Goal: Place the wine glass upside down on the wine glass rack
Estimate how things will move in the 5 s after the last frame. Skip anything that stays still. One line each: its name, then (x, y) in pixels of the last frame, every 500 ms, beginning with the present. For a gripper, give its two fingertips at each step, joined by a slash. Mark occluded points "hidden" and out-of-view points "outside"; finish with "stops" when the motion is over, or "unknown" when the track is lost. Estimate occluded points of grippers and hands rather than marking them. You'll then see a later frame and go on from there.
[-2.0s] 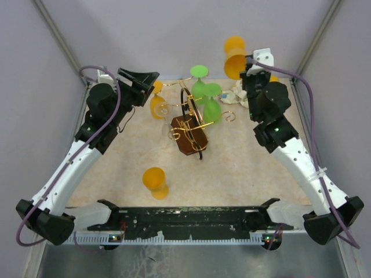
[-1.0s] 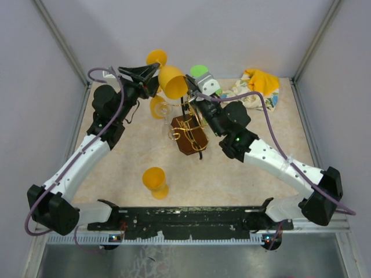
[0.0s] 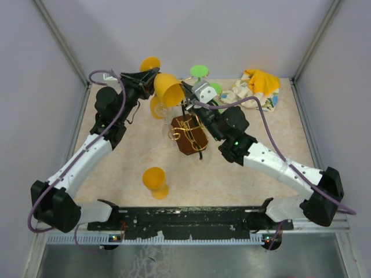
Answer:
orange wine glass: (164, 84) (169, 81) (159, 94) (151, 118) (152, 134) (157, 143) (163, 143) (162, 143) (166, 142) (166, 146) (169, 150)
robot's left gripper: (160, 72)/(159, 69) (160, 62)/(160, 62) (134, 62)/(134, 62) (152, 106)/(152, 106) (155, 125)/(155, 125) (160, 134)/(160, 134) (165, 135)/(165, 135) (165, 135)/(165, 135) (169, 134)/(169, 134) (169, 142)/(169, 142) (174, 144)/(174, 144)
robot's right gripper: (180, 82)/(181, 82) (184, 87)/(192, 82) (212, 77)/(238, 69) (223, 77)/(250, 71) (224, 78)/(250, 72) (223, 83)/(249, 76) (224, 85)/(250, 77) (225, 85)/(251, 78) stops

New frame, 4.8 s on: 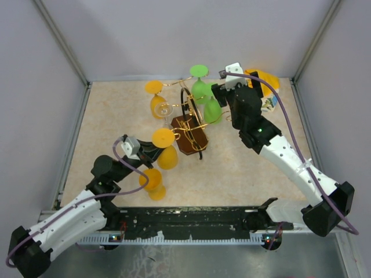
orange wine glass: (166, 149) (173, 150) (176, 149) (180, 151) (185, 149) (185, 144) (180, 140) (176, 141) (178, 144) stops
robot's left gripper: (168, 142)/(168, 142) (176, 143)/(176, 143) (179, 143)/(179, 143) (184, 145)/(184, 145) (188, 143)/(188, 143) (189, 139)/(189, 139) (181, 132)/(181, 132) (176, 134)/(176, 134) (177, 135)/(183, 142) (161, 134)/(170, 142) (150, 140)/(160, 144)

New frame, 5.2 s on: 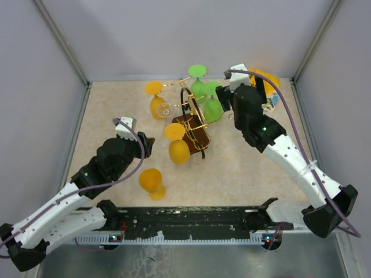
orange wine glass: (152, 184) (152, 184) (152, 184) (150, 176) (143, 157) hidden (128, 68) (157, 66) (174, 69) (173, 71) (177, 77)
robot's left gripper: (144, 137)/(154, 138) (141, 155)/(150, 156) (138, 170)/(147, 171) (142, 178)/(145, 178) (136, 163)/(136, 163) (122, 136)/(122, 136) (121, 81)/(121, 81) (143, 74)/(143, 74) (156, 80)/(156, 80) (155, 83)/(155, 83) (159, 87)/(159, 87)
robot's right gripper: (231, 94)/(256, 87) (232, 97)/(257, 90) (232, 98)/(257, 92) (233, 96)/(258, 90) (233, 94)/(259, 89) (235, 92)/(262, 86) (227, 91)/(254, 85) (209, 79)/(234, 72) (194, 75)/(210, 67) (191, 72)/(201, 66) (185, 65)/(192, 61)

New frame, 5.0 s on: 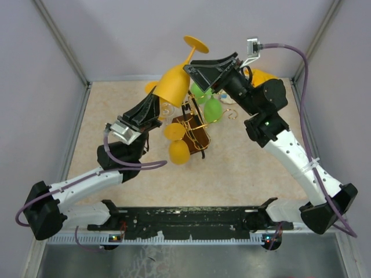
orange wine glass: (177, 77) (179, 81) (180, 79) (181, 76) (184, 74) (189, 77) (212, 73) (244, 109) (243, 137) (236, 142) (228, 137)
robot's left gripper: (159, 87)/(159, 87) (161, 90)/(161, 90) (166, 90)/(166, 90) (169, 88)/(169, 88) (175, 88)/(175, 88) (174, 89)/(187, 98) (172, 96)/(188, 107) (151, 78)/(168, 84) (148, 82)/(165, 87) (149, 86)/(165, 91) (147, 86)/(163, 91)
robot's right gripper: (185, 65)/(192, 61) (180, 64)/(184, 61) (184, 58)/(185, 57) (182, 53)/(183, 53) (182, 50)/(183, 49) (181, 56)/(183, 55) (208, 47)/(210, 47) (244, 89)/(247, 88) (237, 120)/(239, 119) (231, 128)/(233, 127) (224, 123)/(226, 122)

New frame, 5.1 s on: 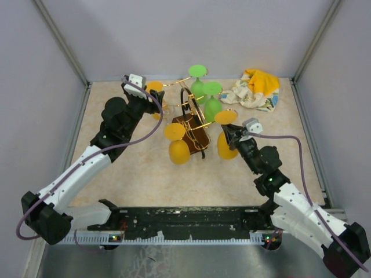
orange wine glass: (177, 144) (177, 144) (177, 144) (178, 144) (186, 146) stops
orange wine glass: (227, 136) (227, 134) (227, 131) (232, 129) (239, 132) (240, 129) (241, 129) (239, 127) (240, 130) stops
robot's left gripper: (147, 86)/(163, 91) (145, 87)/(161, 92) (142, 88)/(159, 92) (141, 89)/(157, 93) (141, 89)/(157, 93) (141, 90)/(157, 94) (140, 90)/(157, 94) (137, 92)/(158, 95) (133, 90)/(155, 89) (132, 90)/(154, 89) (130, 88)/(152, 86)
robot's right gripper: (224, 123)/(226, 122) (224, 120)/(226, 119) (225, 119)/(227, 118) (231, 116)/(233, 115) (238, 117)/(241, 117) (241, 118)/(243, 118) (242, 120)/(244, 120) (237, 126)/(255, 123) (243, 127)/(267, 128) (253, 116)/(278, 118) (235, 90)/(263, 89)

